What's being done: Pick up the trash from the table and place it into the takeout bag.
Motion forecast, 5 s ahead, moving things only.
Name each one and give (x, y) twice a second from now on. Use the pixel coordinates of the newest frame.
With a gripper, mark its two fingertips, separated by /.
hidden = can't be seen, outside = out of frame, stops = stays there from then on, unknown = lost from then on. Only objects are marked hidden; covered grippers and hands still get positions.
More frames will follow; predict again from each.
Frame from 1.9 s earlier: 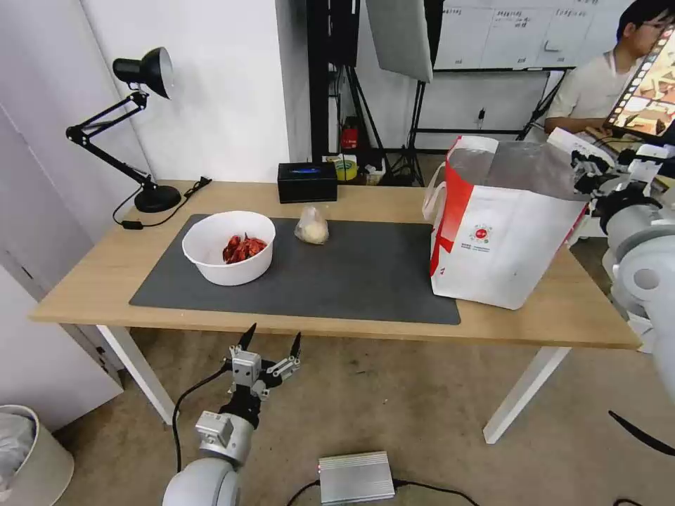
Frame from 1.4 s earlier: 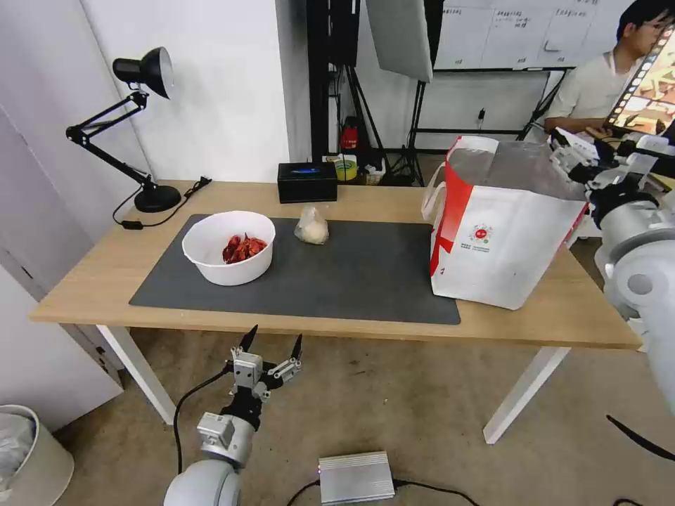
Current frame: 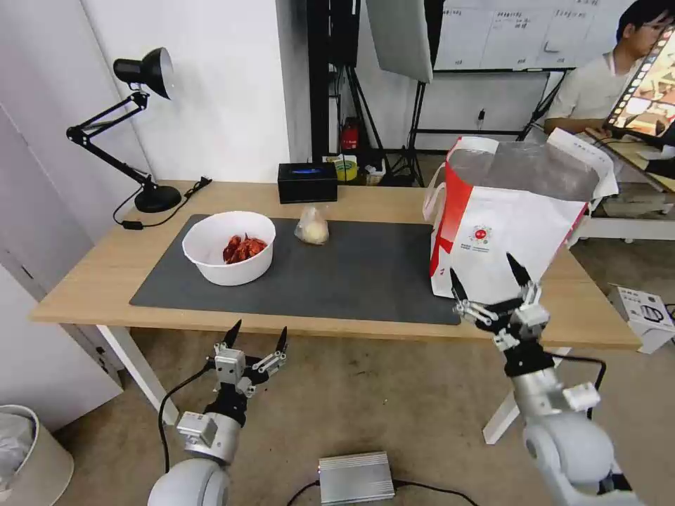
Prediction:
robot's left gripper: (239, 323)/(286, 329) (237, 323)/(284, 329) (234, 322)/(282, 329) (232, 320)/(280, 326) (227, 322)/(276, 327) (225, 325)/(274, 331) (221, 331)/(269, 336) (216, 330)/(264, 334) (217, 330)/(266, 335) (207, 332)/(256, 335) (211, 332)/(260, 336)
robot's right gripper: (506, 254)/(451, 270) (520, 295)/(464, 297) (498, 310)/(445, 311) (486, 318)/(433, 319) (476, 317)/(425, 320) (450, 290)/(402, 296) (418, 260)/(374, 267) (410, 238)/(369, 245) (391, 220)/(352, 225) (364, 201)/(327, 206) (345, 198)/(309, 205)

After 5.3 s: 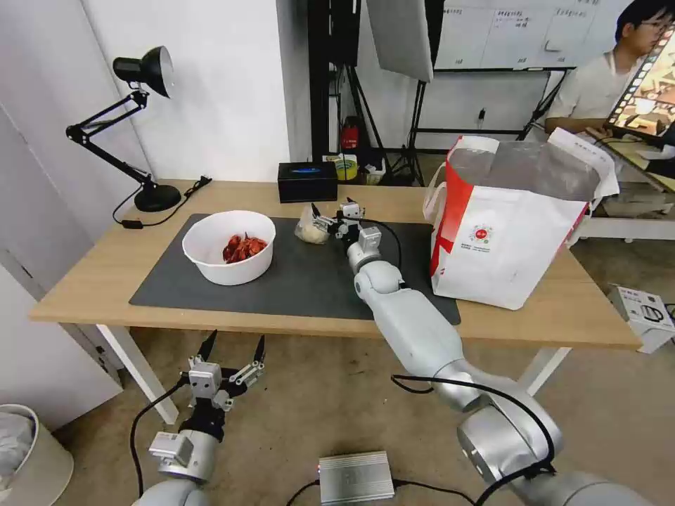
small plastic bag with bun: (312, 226) (312, 226) (312, 226) (312, 226) (312, 226) (313, 225) (314, 224) (309, 222) (310, 217) (328, 208) (354, 197)
robot's left gripper: (214, 333)/(263, 338) (217, 333)/(266, 338) (223, 335)/(271, 340) (227, 335)/(275, 341) (227, 335)/(275, 340) (227, 336)/(275, 341) (226, 336)/(274, 341) (224, 335)/(272, 340) stops
robot's right gripper: (348, 199)/(313, 205) (343, 208)/(310, 209) (340, 217)/(309, 223) (340, 218)/(309, 225) (339, 223)/(309, 230) (330, 225)/(315, 228) (324, 229)/(324, 229) (318, 224)/(318, 224) (314, 215)/(314, 215) (332, 205)/(332, 205) (345, 190)/(344, 190)

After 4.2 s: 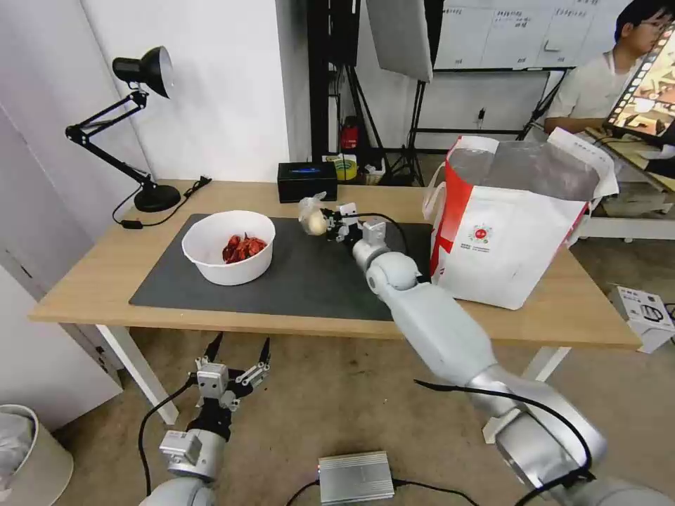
small plastic bag with bun: (313, 215) (339, 203) (364, 192) (389, 180) (452, 153) (523, 124) (559, 135) hidden hidden hidden hidden
robot's left gripper: (219, 336)/(268, 340) (222, 336)/(271, 341) (224, 338)/(272, 343) (232, 338)/(279, 344) (239, 342)/(285, 350) (241, 342)/(287, 349) (248, 340)/(293, 348) stops
robot's right gripper: (319, 211)/(319, 212) (336, 201)/(336, 201) (357, 187)/(357, 187) (399, 174)/(399, 175) (472, 142)/(472, 142) (552, 112)/(552, 112) (589, 121)/(589, 121) (593, 136)/(593, 136) (586, 134)/(586, 133) (586, 149)/(562, 135) (581, 142)/(549, 130)

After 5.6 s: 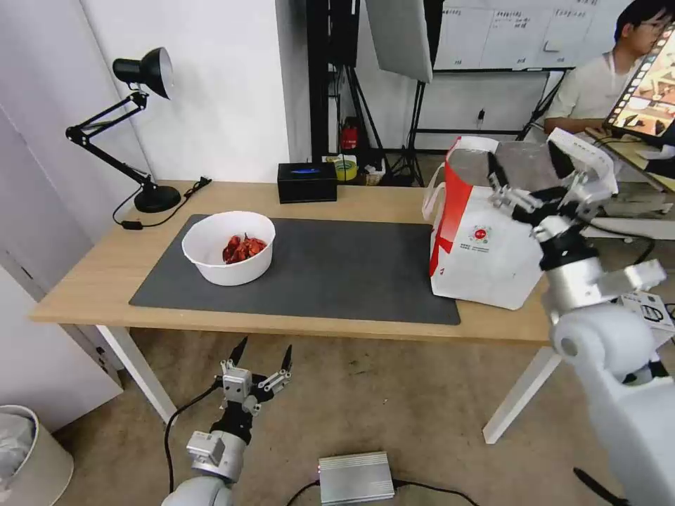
robot's left gripper: (245, 340)/(291, 347) (241, 338)/(287, 345) (233, 334)/(280, 341) (227, 329)/(274, 336) (226, 323)/(274, 331) (228, 319)/(275, 328) (230, 314)/(277, 323) (215, 291)/(261, 299) (196, 265)/(241, 272) (185, 241)/(229, 249) (188, 220)/(229, 227)
robot's right gripper: (552, 142)/(494, 152) (522, 204)/(463, 220) (533, 268)/(473, 274) (522, 301)/(466, 302) (501, 318)/(448, 319) (483, 332)/(432, 334) stops

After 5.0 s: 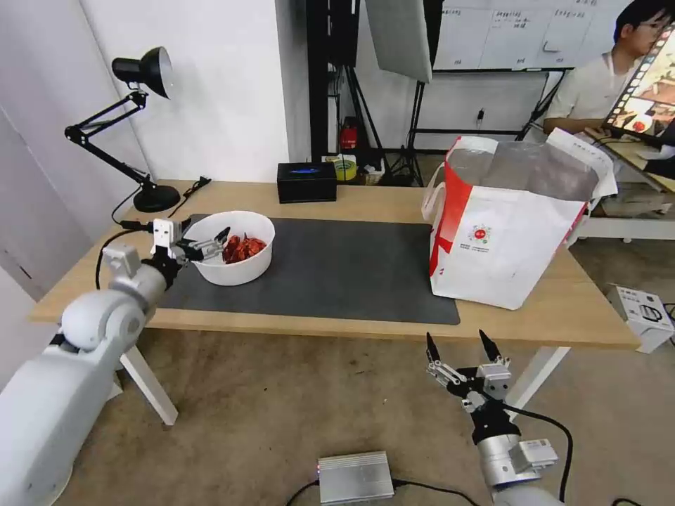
white bowl with crayfish shells: (229, 248) (229, 248) (229, 248) (229, 248) (223, 244) (230, 252) (235, 251) (245, 250) (256, 252) (276, 245) (302, 235)
robot's left gripper: (188, 220)/(229, 227) (196, 212)/(235, 221) (176, 211)/(215, 218) (177, 227)/(213, 235) (183, 235)/(218, 242) (199, 232)/(215, 236) (210, 233)/(210, 233) (219, 227)/(220, 227) (225, 224)/(225, 224) (238, 212)/(238, 212) (269, 210)/(270, 210)

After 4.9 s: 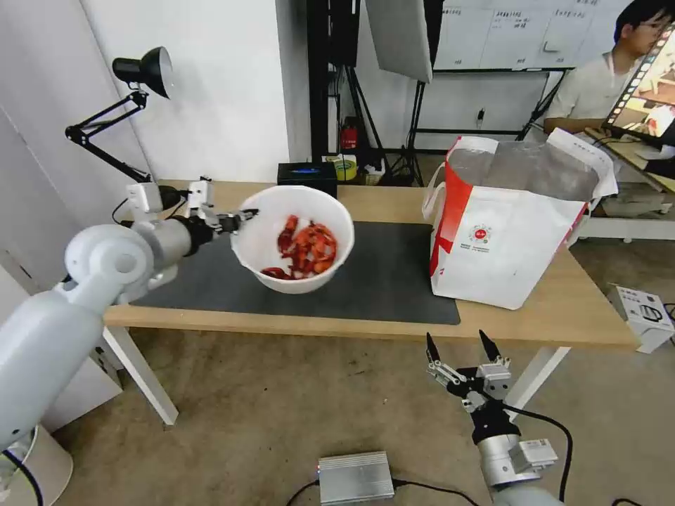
white bowl with crayfish shells: (292, 239) (343, 219) (415, 207) (471, 186) (511, 167) (550, 148) (560, 133) (548, 128) (535, 134) (521, 148) hidden
robot's left gripper: (259, 209)/(259, 209) (309, 183)/(309, 183) (367, 170)/(367, 170) (417, 147)/(418, 147) (463, 133)/(464, 133) (498, 112)/(498, 112) (496, 102)/(496, 102) (489, 92)/(489, 92) (476, 100)/(476, 100) (471, 116)/(471, 116) (463, 127)/(475, 127)

